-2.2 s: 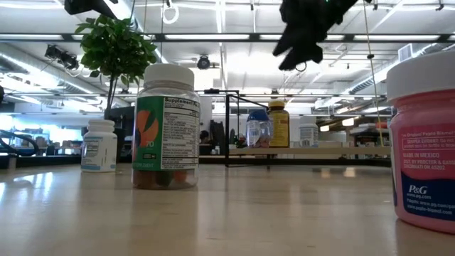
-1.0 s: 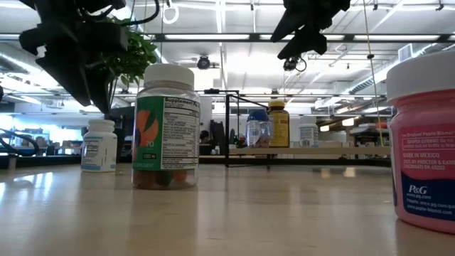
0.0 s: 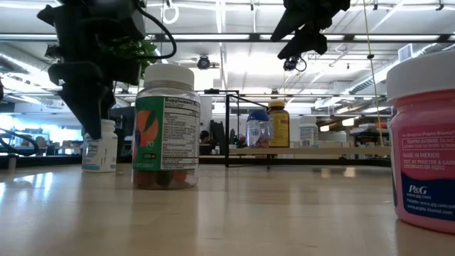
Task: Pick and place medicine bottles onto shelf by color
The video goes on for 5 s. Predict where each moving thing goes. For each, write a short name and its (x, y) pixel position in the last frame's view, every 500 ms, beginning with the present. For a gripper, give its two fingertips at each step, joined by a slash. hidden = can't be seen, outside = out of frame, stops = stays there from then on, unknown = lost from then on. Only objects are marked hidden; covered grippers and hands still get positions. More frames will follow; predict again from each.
small white medicine bottle: (100, 146) (135, 115) (171, 84) (197, 62) (217, 48) (229, 47) (237, 37) stops
robot's left gripper: (107, 139)/(101, 139) (107, 138)/(106, 137) (164, 81)/(168, 71) (193, 54)/(200, 40) (204, 45)/(212, 29) (215, 47)/(224, 30) (223, 37)/(230, 18) (220, 41)/(228, 22) (220, 41)/(228, 22) (222, 38)/(230, 17) (220, 41)/(229, 19)
robot's right gripper: (272, 42)/(279, 58) (272, 43)/(279, 59) (266, 35)/(273, 52) (247, 4)/(249, 26) (237, 18)/(242, 40) (233, 19)/(239, 40) (229, 30)/(236, 48) (228, 29)/(235, 46) (227, 27)/(233, 42) (228, 30)/(232, 41) (229, 32)/(233, 42)

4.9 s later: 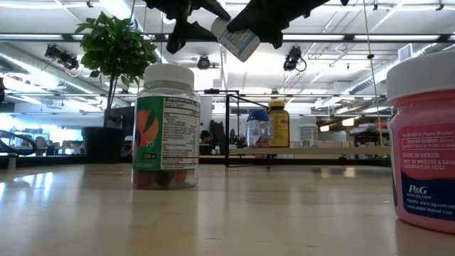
small white medicine bottle: (236, 38) (237, 37) (237, 37) (236, 41) (232, 37) (230, 34) (230, 31) (230, 29) stops
robot's left gripper: (222, 39)/(230, 18) (224, 35)/(232, 14) (226, 31)/(234, 10) (232, 14)/outside (232, 18)/outside (229, 22)/(235, 4) (229, 23)/(234, 6) (228, 23)/(230, 19) (231, 17)/(232, 13) stops
robot's right gripper: (229, 31)/(233, 41) (229, 31)/(233, 41) (230, 30)/(234, 42) (233, 39)/(236, 50) (231, 36)/(235, 48) (224, 23)/(229, 37) (224, 17)/(228, 30) (225, 19)/(229, 31) (224, 16)/(228, 29) (223, 14)/(228, 29) (225, 20)/(230, 36)

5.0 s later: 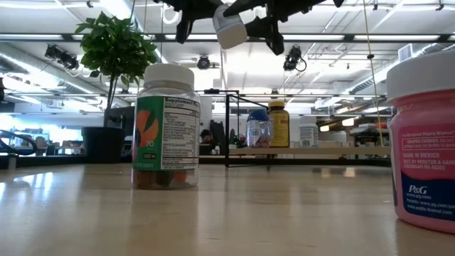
small white medicine bottle: (230, 26) (233, 31) (235, 35) (238, 1) (225, 16) (252, 34) (279, 53) (284, 80) (291, 105) (291, 122) (292, 125)
robot's left gripper: (234, 16)/(235, 14) (239, 17)/(240, 15) (245, 14)/(245, 13) (247, 20)/(247, 19) outside outside (191, 1)/outside (191, 4)/outside (190, 10)/outside stops
robot's right gripper: (225, 20)/(230, 36) (228, 25)/(233, 41) (231, 32)/(236, 47) outside/(225, 9) (224, 10)/(227, 23) (246, 26)/(248, 35) (276, 48)/(276, 56) (281, 78)/(282, 84) (287, 102)/(290, 107) (287, 120)/(290, 124) (288, 121)/(292, 125)

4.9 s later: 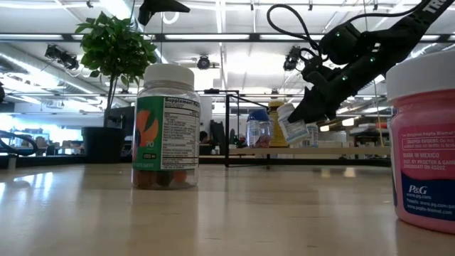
green-labelled gummy bottle: (166, 128) (166, 128) (166, 128) (166, 128) (166, 128) (166, 128) (166, 128) (166, 128) (190, 129) (221, 130) (259, 131)
robot's left gripper: (190, 9)/outside (190, 9)/outside (190, 10)/outside (189, 12)/outside (189, 11)/outside (190, 6)/outside outside (148, 52)/(131, 23) (118, 105)/(91, 76) (193, 134)/(184, 116) (256, 115)/(259, 104)
robot's right gripper: (288, 121)/(292, 125) (289, 122)/(294, 128) (291, 125)/(297, 132) (300, 134)/(306, 142) (308, 128)/(314, 144) (293, 78)/(290, 101) (284, 2)/(274, 27) outside/(281, 17) outside/(280, 16) outside/(280, 17) outside/(306, 19)

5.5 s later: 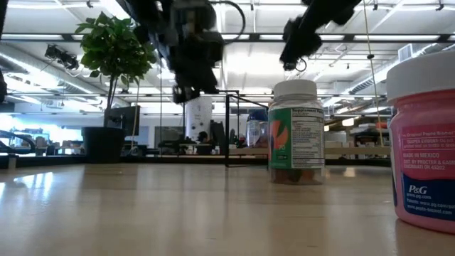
green-labelled gummy bottle: (296, 133) (296, 133) (288, 131) (285, 132) (286, 132) (288, 132) (277, 116) (313, 88) (343, 83) (356, 105) (356, 116)
robot's left gripper: (216, 93)/(217, 86) (200, 39)/(200, 38) (195, 32)/(196, 30) (195, 32)/(195, 30) (194, 36)/(194, 31) (191, 39)/(191, 33) (190, 40)/(190, 34) stops
robot's right gripper: (301, 35)/(283, 63) (301, 62)/(281, 88) (287, 71)/(278, 91) (288, 66)/(279, 88) (278, 83)/(272, 101) (284, 94)/(276, 110) (272, 80)/(270, 94) (294, 52)/(302, 61) (341, 72)/(357, 74) (349, 91)/(367, 92) (339, 102)/(356, 101)

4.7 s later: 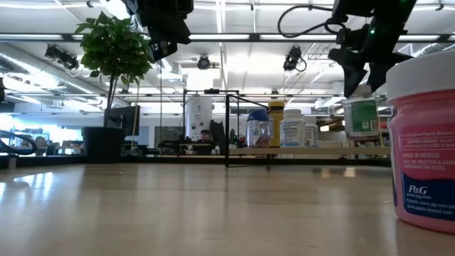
green-labelled gummy bottle: (360, 114) (354, 118) (348, 122) stops
robot's left gripper: (189, 43)/(189, 36) (189, 43)/(189, 36) (189, 43)/(189, 35) (189, 44)/(189, 35) (189, 44)/(189, 34) (189, 44)/(189, 34) (189, 44)/(189, 35) (189, 44)/(189, 34) (189, 43)/(189, 34) (152, 39)/(147, 15) (136, 34)/outside
robot's right gripper: (347, 97)/(364, 97) (336, 109)/(354, 109) (336, 110)/(356, 110) (329, 101)/(351, 102) (333, 77)/(354, 78) (337, 86)/(360, 91) (335, 103)/(359, 108) (331, 102)/(355, 108) (338, 89)/(358, 103) (305, 33)/(316, 64) outside/(280, 19)

